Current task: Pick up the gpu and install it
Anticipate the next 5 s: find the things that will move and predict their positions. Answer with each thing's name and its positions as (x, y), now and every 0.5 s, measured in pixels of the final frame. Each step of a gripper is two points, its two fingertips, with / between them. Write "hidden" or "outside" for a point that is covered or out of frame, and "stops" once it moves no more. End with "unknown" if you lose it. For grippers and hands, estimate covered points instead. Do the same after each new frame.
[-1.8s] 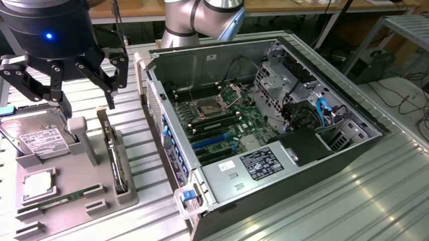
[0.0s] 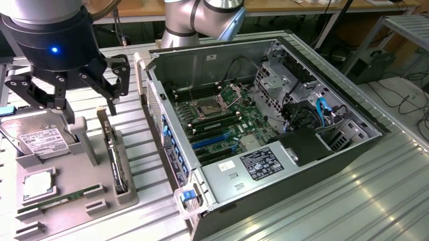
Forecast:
gripper: (112, 112)/(74, 119) (112, 114)/(75, 121) (112, 114)/(75, 122) (113, 115)/(75, 122) (113, 116)/(76, 124) (113, 118)/(77, 125) (114, 120)/(77, 127) (115, 122)/(78, 130) (115, 125)/(79, 133) stops

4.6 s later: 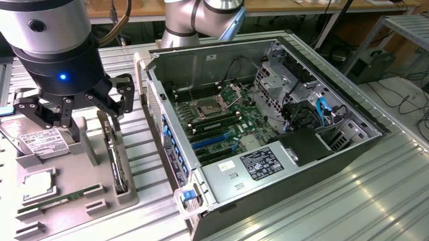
gripper: (116, 128)/(79, 136) (116, 129)/(80, 137) (117, 130)/(81, 138) (117, 132)/(82, 141) (118, 134)/(83, 143) (119, 136)/(84, 145) (119, 138)/(85, 146) (120, 139)/(85, 147) (122, 146)/(91, 154) (125, 154)/(95, 162) (128, 161)/(100, 169)

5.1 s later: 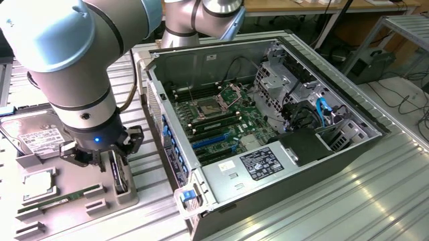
gripper: (127, 161)/(102, 169) (122, 164)/(110, 167) (122, 164)/(110, 167) (122, 164)/(112, 167) (122, 164)/(113, 166) (122, 164)/(113, 166) (122, 164)/(113, 166) (122, 163)/(113, 166) (121, 161)/(113, 164) (121, 160)/(112, 162) (120, 158)/(111, 160)

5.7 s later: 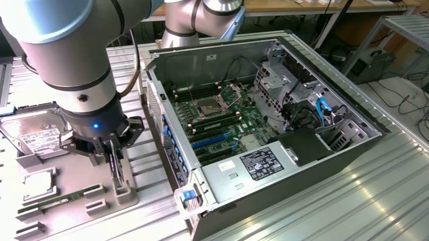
graphics card: (113, 149) (112, 147) (111, 146) (111, 144) (110, 142) (110, 140) (109, 139) (109, 137) (108, 136) stops
gripper: (120, 156)/(110, 158) (119, 154)/(110, 156) (118, 152)/(109, 155) (118, 151)/(108, 153) (117, 149)/(108, 152) (117, 148)/(107, 150) (116, 145)/(106, 148) (116, 144)/(106, 147) (115, 143)/(105, 145) stops

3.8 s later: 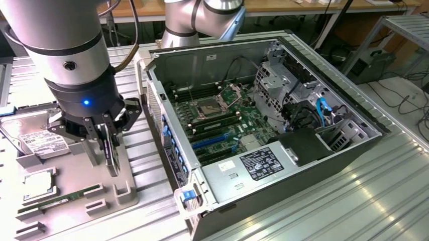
graphics card: (109, 136) (108, 135) (108, 134) (107, 132) (107, 131) (106, 129) (106, 127) (105, 126) (104, 124) (104, 122) (103, 120)
gripper: (115, 143)/(105, 146) (115, 142)/(105, 145) (115, 141)/(104, 144) (114, 139)/(104, 142) (114, 137)/(103, 140) (113, 136)/(102, 138) (112, 134)/(102, 136) (112, 132)/(101, 135) (111, 131)/(100, 133) stops

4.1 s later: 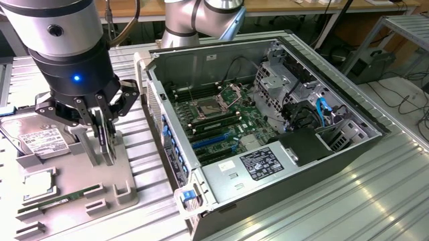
graphics card: (104, 123) (103, 122) (103, 120) (103, 118) (102, 116) (101, 114) (101, 112) (100, 110) (99, 108) (98, 106) (97, 103)
gripper: (111, 130)/(100, 133) (111, 129)/(100, 131) (110, 127)/(99, 130) (110, 125)/(98, 128) (109, 123)/(98, 126) (108, 121)/(97, 124) (107, 119)/(96, 121) (107, 117)/(95, 120) (106, 115)/(94, 118) (105, 113)/(93, 115) (105, 111)/(93, 114)

